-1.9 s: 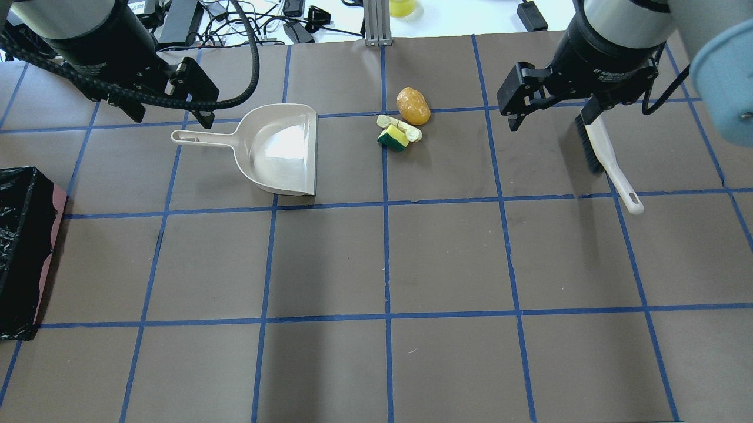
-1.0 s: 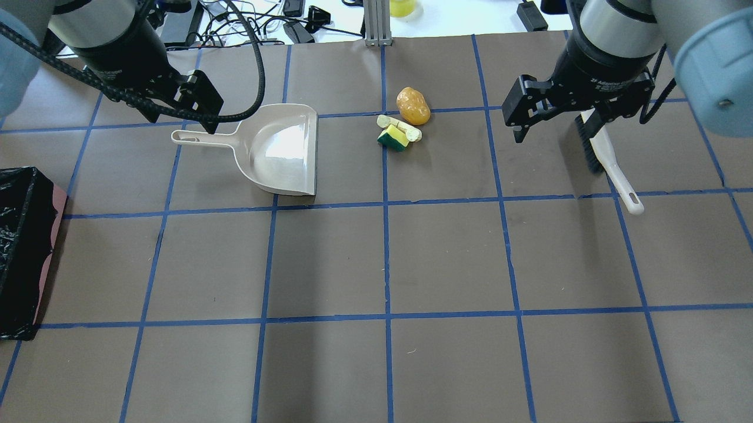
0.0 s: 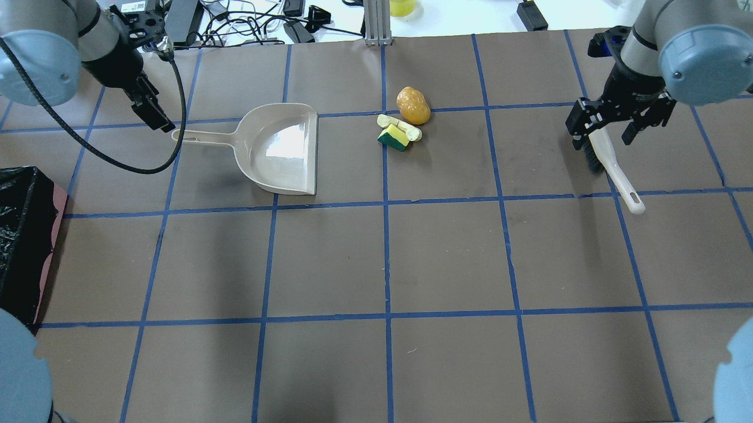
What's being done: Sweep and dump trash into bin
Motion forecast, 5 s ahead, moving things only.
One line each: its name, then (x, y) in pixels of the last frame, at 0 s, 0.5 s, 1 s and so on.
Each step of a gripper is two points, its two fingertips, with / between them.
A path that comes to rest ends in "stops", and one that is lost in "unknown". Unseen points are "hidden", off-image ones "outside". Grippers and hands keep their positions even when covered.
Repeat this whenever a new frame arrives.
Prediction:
white hand brush with black bristles: (607, 156) (607, 156) (607, 156) (607, 156) (600, 155) (589, 139) (550, 112) (507, 101) (451, 120) (429, 138) (414, 148)
orange-brown potato: (413, 106) (413, 106) (413, 106) (413, 106) (413, 106) (413, 106) (413, 106) (413, 106) (413, 106) (405, 107) (392, 108)
pale curved food scrap: (400, 127) (400, 127) (400, 127) (400, 127) (400, 127) (400, 127) (400, 127) (400, 127) (400, 127) (395, 130) (383, 133)
robot's left gripper: (158, 98)/(172, 130) (187, 110)/(185, 142) (196, 122)/(193, 150) (200, 132)/(197, 160) (204, 137)/(200, 161) (210, 145)/(209, 156) (211, 143)/(210, 154) (212, 143)/(210, 154) (216, 140)/(215, 150) stops
robot's right gripper: (578, 147)/(623, 143) (604, 184)/(645, 179) (606, 202)/(643, 196) (610, 204)/(637, 200) (617, 203)/(629, 202) (618, 190)/(631, 188) (564, 152)/(576, 147) (503, 144)/(515, 140) (458, 162)/(470, 158) (440, 180)/(452, 177) (419, 191)/(431, 189)

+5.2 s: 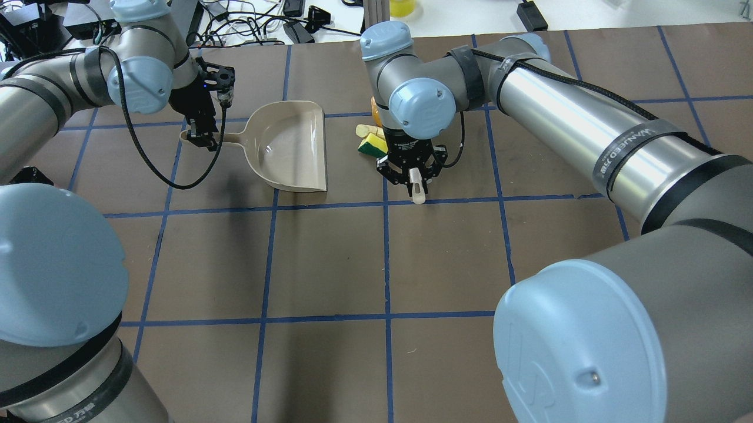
white hand brush with black bristles: (407, 150) (373, 156) (339, 161) (301, 173) (280, 175) (324, 148) (376, 117) (391, 108) (356, 130) (322, 152) (312, 159)
orange-brown potato: (386, 109) hidden hidden hidden hidden hidden hidden (339, 108) hidden hidden hidden
yellow and green sponge: (373, 146) hidden hidden hidden hidden hidden hidden (270, 144) stops
pale curved food scrap: (376, 134) hidden hidden hidden hidden hidden hidden (292, 148) (292, 147) (293, 147) hidden
robot's right gripper: (410, 194)/(422, 192) (385, 198)/(398, 196) (347, 203)/(360, 201) (308, 215)/(320, 214) (288, 218)/(302, 217) (358, 184)/(372, 182) (412, 144)/(425, 141) (402, 151)/(414, 147) (364, 176)/(375, 173) (321, 198)/(334, 197) (285, 210)/(298, 210)

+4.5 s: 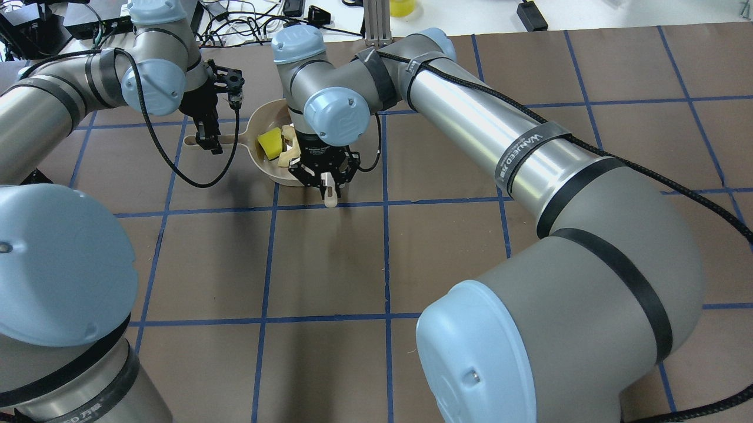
beige dustpan: (280, 142) (280, 142) (280, 142) (283, 140) (284, 131) (254, 123) (192, 129) (106, 151) (26, 182) hidden hidden
white hand brush with black bristles: (320, 153) (312, 159) (304, 165) (357, 150) (465, 127) (552, 127) (596, 131) (606, 138) (607, 145) stops
orange-brown potato: hidden hidden hidden hidden (296, 108) (268, 100) (210, 105) (125, 124) (37, 153) hidden hidden
yellow and green sponge: (271, 143) (272, 148) (273, 153) (276, 155) (276, 148) (246, 142) (180, 147) (90, 167) (22, 187) hidden hidden
pale curved food scrap: (293, 147) hidden hidden hidden (293, 145) (265, 139) (202, 146) (113, 169) (27, 197) hidden hidden
robot's left gripper: (220, 143)/(220, 154) (220, 143)/(220, 154) (220, 143)/(220, 153) (220, 143)/(220, 153) (223, 136)/(223, 146) (196, 126)/(195, 137) (133, 125)/(129, 138) (35, 137)/(27, 150) outside outside outside
robot's right gripper: (319, 198)/(332, 197) (284, 210)/(297, 210) (295, 214)/(308, 214) (354, 194)/(367, 194) (457, 176)/(472, 177) (557, 172)/(572, 172) (614, 179)/(628, 179) (621, 184)/(634, 183) (619, 192)/(632, 191) stops

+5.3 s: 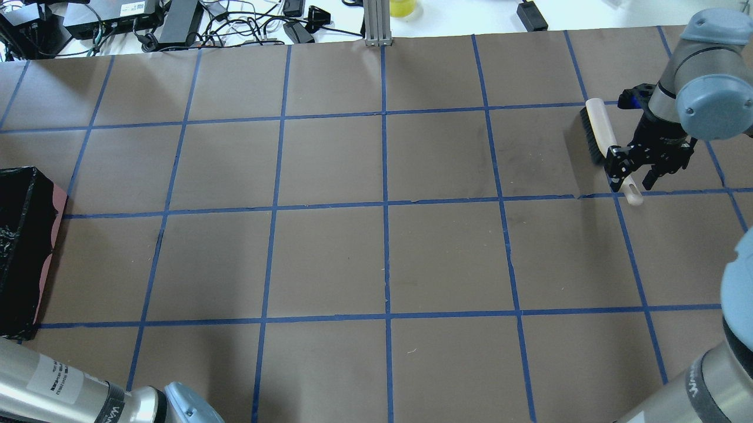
beige dustpan: hidden hidden hidden hidden hidden hidden hidden hidden hidden (55, 145) (161, 110)
robot's left gripper: outside outside outside outside outside outside outside outside outside (8, 65)/outside (113, 58)/(105, 72)
robot's right gripper: (615, 189)/(644, 187) (633, 147)/(685, 141) (654, 119)/(719, 111) (569, 90)/(639, 88) (526, 75)/(597, 74) (513, 106)/(579, 103) (513, 106)/(580, 103) (513, 105)/(580, 102) (521, 94)/(590, 90) stops

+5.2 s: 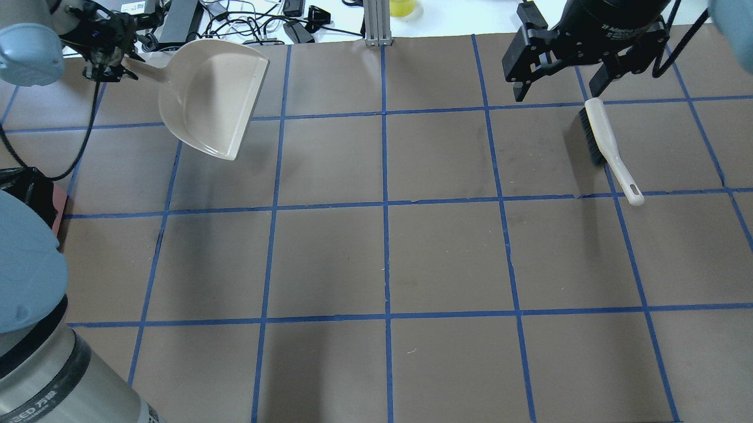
beige dustpan: (205, 95) (224, 107) (250, 124) (263, 142) (265, 154) stops
robot's left gripper: (146, 65)/(140, 78) (203, 89)/(202, 101) (203, 123)/(199, 133) (200, 130)/(195, 141) (205, 138)/(200, 148) (207, 124)/(202, 144) (213, 104)/(213, 129) (221, 97)/(226, 122) (191, 106)/(210, 127) (162, 117)/(199, 127) (138, 91)/(196, 93)

